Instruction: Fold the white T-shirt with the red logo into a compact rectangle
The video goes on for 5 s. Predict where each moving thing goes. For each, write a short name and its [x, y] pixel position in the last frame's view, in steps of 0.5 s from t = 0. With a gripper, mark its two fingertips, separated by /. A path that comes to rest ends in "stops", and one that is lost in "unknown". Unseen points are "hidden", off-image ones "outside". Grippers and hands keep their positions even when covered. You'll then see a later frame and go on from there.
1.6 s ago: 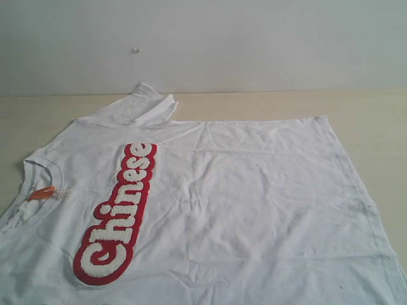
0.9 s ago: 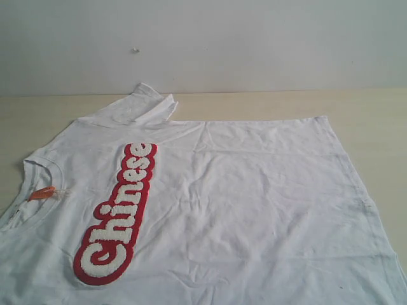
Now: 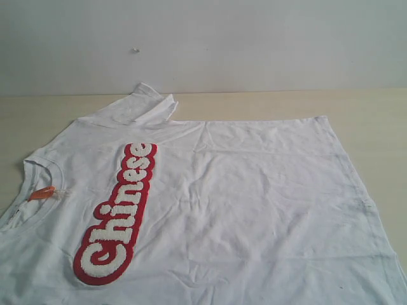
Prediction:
robot's left gripper: outside outside outside [8, 139]/[8, 139] [5, 178]/[4, 188] [30, 155]/[26, 227] [28, 160]/outside [41, 158]/[12, 204] [39, 165]/[13, 210] [51, 178]/[26, 221] [52, 179]/[26, 222]
robot's right gripper: outside outside outside [360, 124]/[360, 124] [342, 206]/[330, 163] [356, 240]/[329, 162] [354, 227]/[327, 157] [364, 214]/[344, 154] [351, 218]/[333, 162] [347, 220]/[329, 165] [347, 238]/[329, 186]

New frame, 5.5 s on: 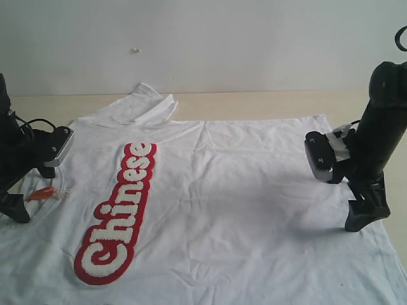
white T-shirt with red logo: [201, 212] [201, 212] [200, 212] [200, 212] [193, 180] [187, 147] [182, 120] [184, 118] [175, 165] [191, 245] [200, 286]
robot's left gripper: [52, 179]/[27, 222] [58, 177]/[39, 220] [56, 184]/[42, 221] [55, 198]/[54, 202] [35, 150]/[34, 154] [2, 89]/[2, 93] outside outside outside outside outside
robot's right gripper: [347, 235]/[330, 188] [343, 233]/[331, 187] [338, 212]/[336, 202] [337, 205]/[337, 204] [355, 145]/[355, 144] [383, 102]/[383, 100] [406, 57]/[406, 55] outside outside outside outside

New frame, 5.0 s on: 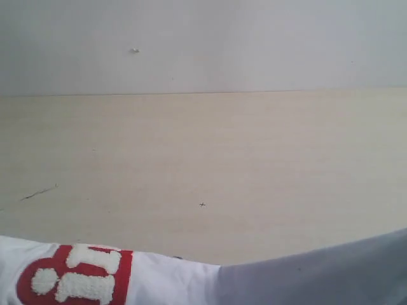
white T-shirt with red logo: [200, 286] [191, 219] [186, 216] [179, 215] [179, 215] [179, 215] [179, 215] [179, 215] [179, 215] [179, 216] [185, 219]
robot's left gripper: outside [2, 140]/[5, 144] [38, 144]/[40, 147] [22, 134]/[42, 147] [0, 94]/[36, 111] outside/[4, 134] outside outside/[11, 266] outside/[30, 301] outside outside
robot's right gripper: outside [368, 179]/[369, 178] [339, 163]/[340, 158] [327, 180]/[342, 148] [325, 175]/[343, 143] [321, 176]/[339, 163] [313, 210]/[313, 210] [300, 225]/[300, 225] [295, 225]/[295, 225] [294, 225]/[294, 225] [287, 226]/[287, 226]

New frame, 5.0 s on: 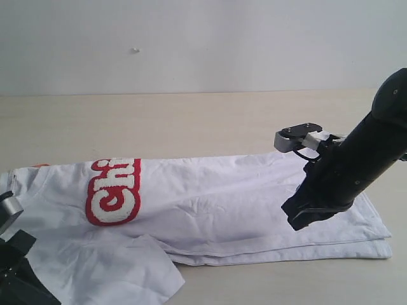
white T-shirt with red logo: [183, 219] [197, 212] [196, 205] [196, 205] [197, 205] [203, 201] stops
robot's left gripper: outside [100, 211]/[101, 208] [90, 179]/[94, 145] [78, 199]/[80, 190] [108, 230]/[108, 229] [142, 220]/[142, 220] [134, 178]/[134, 178] [132, 141]/[132, 141] [128, 178]/[135, 202] [158, 171]/[157, 213] [158, 199]/[155, 224]

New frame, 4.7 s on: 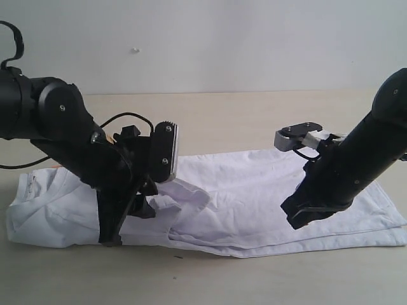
robot's left gripper: [155, 193]/[153, 218] [164, 182]/[164, 184] [172, 112]/[182, 146] [130, 151]/[129, 185] [129, 177]/[125, 202] [132, 175]/[131, 183] [141, 157]/[141, 159] [148, 140]/[149, 166] [133, 100]/[145, 128] [36, 131]/[58, 131] outside/[13, 169]

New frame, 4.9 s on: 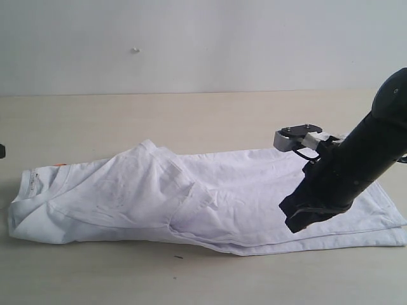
white T-shirt with red logo: [205, 198] [207, 198] [210, 198] [209, 198] [197, 194] [211, 193] [233, 193] [255, 196] [275, 203] [284, 206] [284, 205]
robot's left gripper: outside/[9, 154] outside/[14, 200] [52, 220]/[74, 202] [72, 223]/[76, 221] [24, 168]/[28, 166] [86, 113]/[88, 109] [184, 119]/[187, 115] [251, 157]/[256, 154] [302, 177]/[330, 163] [259, 190]/[274, 185] [230, 223]/[244, 223]
robot's right gripper: [285, 229]/[285, 229] [283, 229]/[283, 229] [283, 232]/[283, 231] [283, 231]/[283, 231] [308, 212]/[309, 212] [308, 209]/[309, 209] [316, 200]/[317, 199] [331, 150]/[331, 150] [332, 143]/[333, 143] [332, 159]/[333, 159] [332, 200]/[333, 200]

